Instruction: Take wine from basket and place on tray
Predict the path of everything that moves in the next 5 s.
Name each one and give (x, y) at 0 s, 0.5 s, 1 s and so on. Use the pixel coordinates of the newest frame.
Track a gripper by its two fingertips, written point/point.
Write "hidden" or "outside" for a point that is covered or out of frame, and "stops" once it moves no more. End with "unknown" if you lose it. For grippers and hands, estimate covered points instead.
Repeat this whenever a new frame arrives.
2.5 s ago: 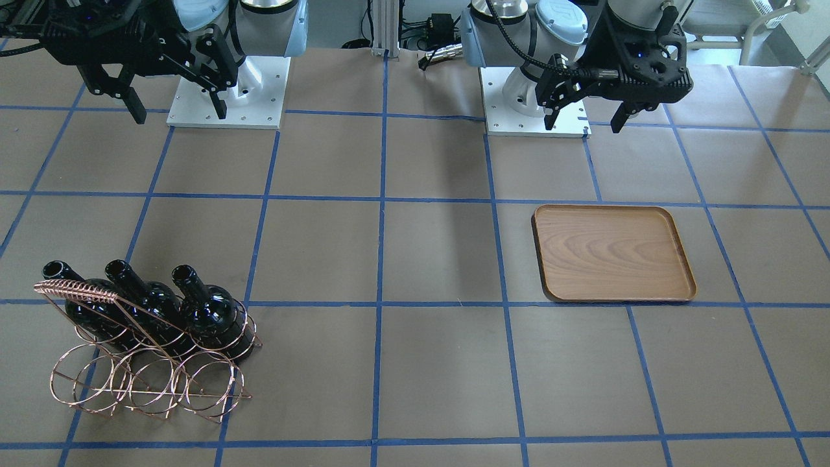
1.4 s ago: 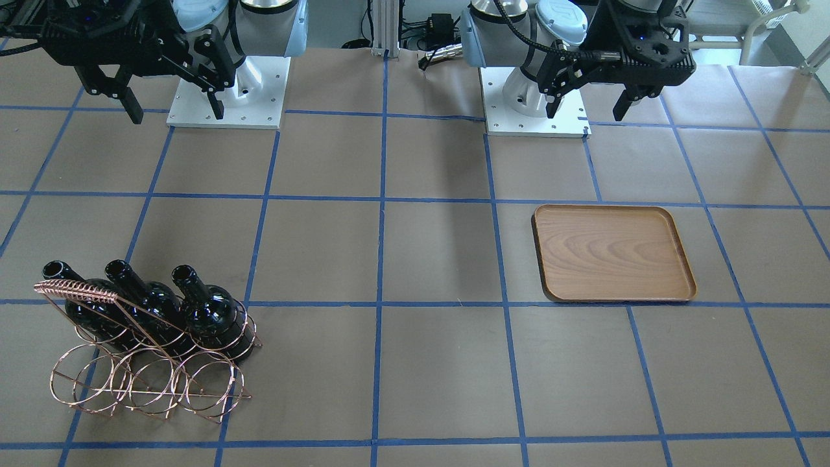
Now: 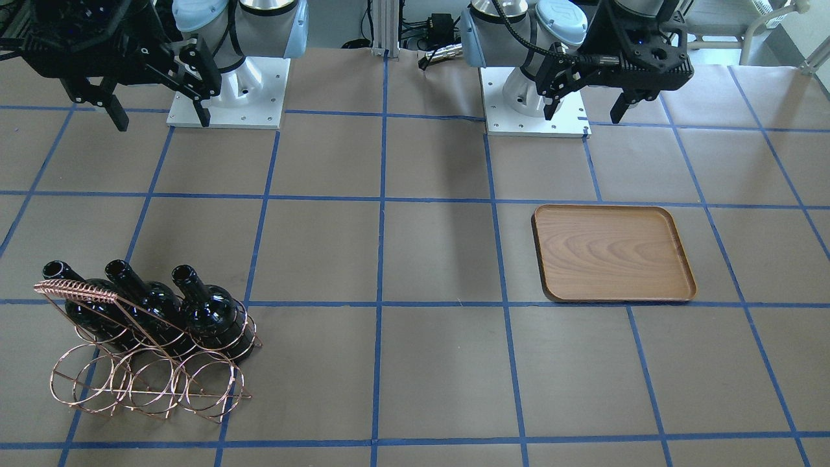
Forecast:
dark wine bottle: (153, 309) (153, 309) (153, 309) (153, 309) (152, 307) (149, 303) (175, 287) (252, 251) (329, 215) (412, 228) (485, 248)
robot's left gripper: (610, 120)/(549, 117) (609, 121)/(548, 118) (609, 122)/(549, 119) (609, 122)/(549, 119) (610, 122)/(550, 119) (609, 122)/(550, 120) (610, 123)/(550, 120) (611, 124)/(551, 121) (636, 126)/(578, 126) (669, 128)/(611, 129) (680, 126)/(621, 128)
robot's right gripper: (204, 123)/(128, 126) (171, 184)/(91, 184) (147, 245)/(76, 246) (147, 270)/(84, 271) (145, 286)/(101, 286) (136, 284)/(112, 284) (99, 239)/(71, 239) (154, 153)/(127, 152) (321, 163)/(299, 160) (453, 195)/(434, 192) (501, 212)/(482, 209)

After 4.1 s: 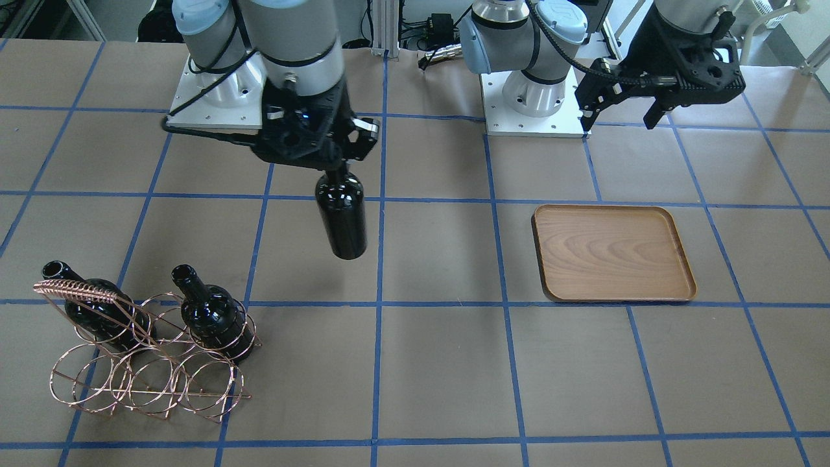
dark wine bottle: (341, 209) (426, 232) (486, 248) (491, 249) stops
robot's left gripper: (643, 126)/(585, 128) (672, 128)/(614, 129) (680, 126)/(622, 128) (681, 124)/(622, 127) (679, 129)/(620, 131) (645, 142)/(583, 140) (579, 165)/(518, 156) (546, 197)/(491, 185) (536, 223)/(487, 212) (530, 229)/(487, 219) (526, 230)/(490, 221)
robot's right gripper: (345, 168)/(323, 165) (467, 200)/(448, 197) (504, 211)/(484, 208) (518, 208)/(477, 203) (469, 179)/(407, 176) (327, 148)/(256, 145) (261, 127)/(184, 127) (252, 127)/(174, 130) (238, 130)/(159, 132) (230, 131)/(151, 133) (225, 131)/(146, 135)

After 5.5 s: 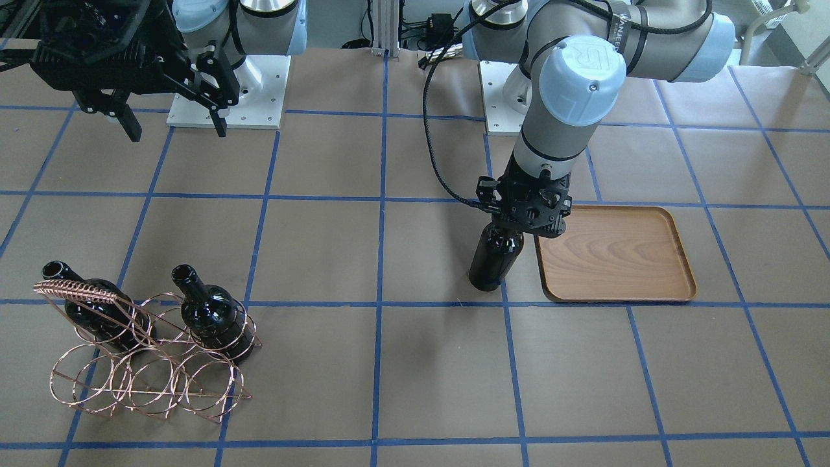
dark wine bottle: (497, 249) (511, 247) (559, 242) (622, 235) (645, 231) stops
robot's left gripper: (519, 229)/(496, 223) (522, 226)/(503, 222) (580, 216)/(560, 211) (663, 210)/(643, 204) (685, 209)/(667, 204) (681, 210)/(663, 205) (679, 211)/(661, 206) (681, 212)/(659, 205) (708, 188)/(655, 177) (716, 153)/(656, 150) (654, 139)/(592, 139)

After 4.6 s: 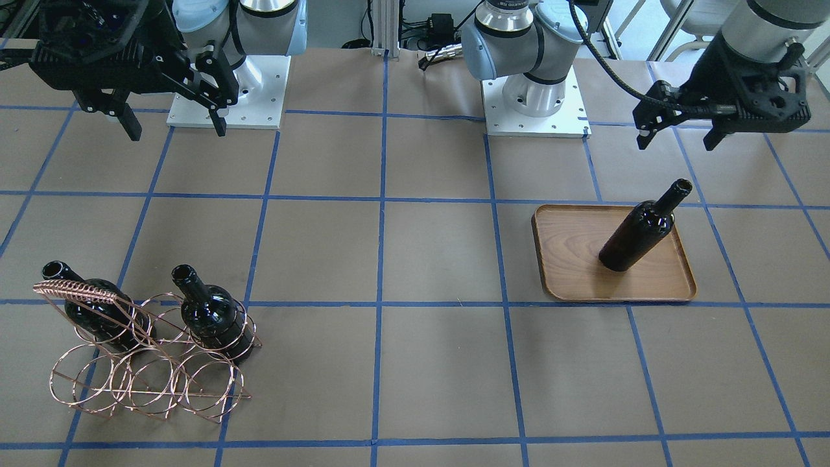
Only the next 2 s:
robot's left gripper: (702, 147)/(641, 146) (635, 137)/(573, 136) (610, 132)/(549, 129) stops

